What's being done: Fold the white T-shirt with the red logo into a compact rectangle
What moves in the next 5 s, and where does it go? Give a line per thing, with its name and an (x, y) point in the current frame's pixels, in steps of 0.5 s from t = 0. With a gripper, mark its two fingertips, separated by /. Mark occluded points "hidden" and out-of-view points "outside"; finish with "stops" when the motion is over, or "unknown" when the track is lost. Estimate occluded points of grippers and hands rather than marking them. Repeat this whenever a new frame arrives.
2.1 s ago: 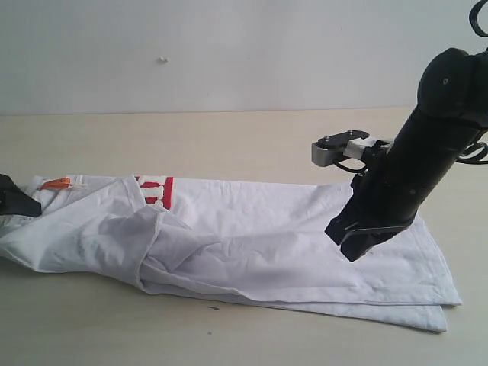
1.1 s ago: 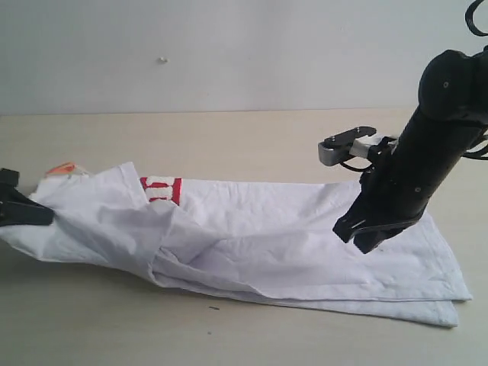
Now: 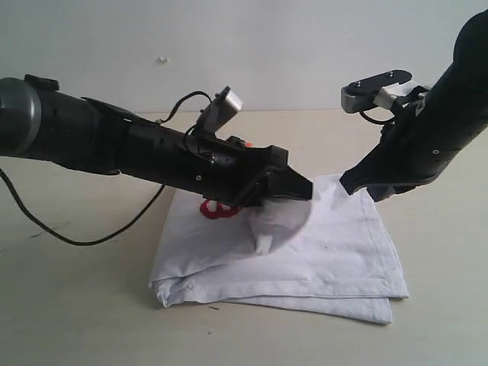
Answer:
white T-shirt with red logo: (279, 249) (279, 249) (279, 249) (279, 247) (279, 247) (281, 246) (287, 244) (287, 244) (287, 244) (287, 244) (265, 244)
robot's left gripper: (295, 199)/(321, 189) (227, 210)/(248, 201) (202, 229)/(225, 227) (201, 243)/(224, 241) (202, 245)/(225, 243) (171, 273)/(195, 277) (160, 289)/(185, 294) (157, 244)/(173, 245) (221, 246)/(221, 246) (219, 270)/(220, 270) (191, 272)/(191, 272)
robot's right gripper: (373, 194)/(373, 194) (315, 197)/(316, 197) (251, 232)/(252, 232) (351, 218)/(351, 218) (316, 215)/(316, 215) (327, 292)/(328, 292) (338, 272)/(338, 272) (349, 223)/(349, 223) (370, 240)/(370, 239) (374, 256)/(374, 256) (347, 261)/(347, 261)

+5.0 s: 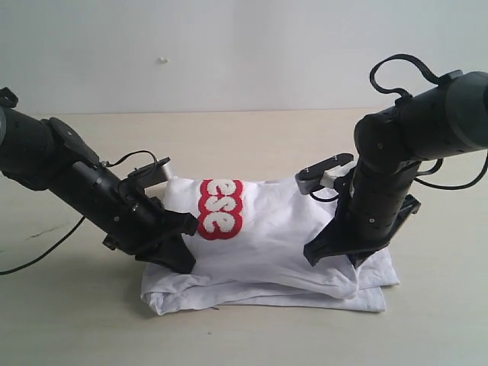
white T-shirt with red logo: (266, 244) (251, 244) (245, 243) stops
robot's left gripper: (191, 272)/(192, 272) (176, 270)/(177, 270) (149, 231)/(153, 230) (66, 195)/(67, 195) outside outside outside outside outside outside outside
robot's right gripper: (348, 262)/(348, 262) (325, 255)/(325, 255) (371, 185)/(372, 185) (422, 154)/(422, 153) (468, 160)/(468, 160) outside stops

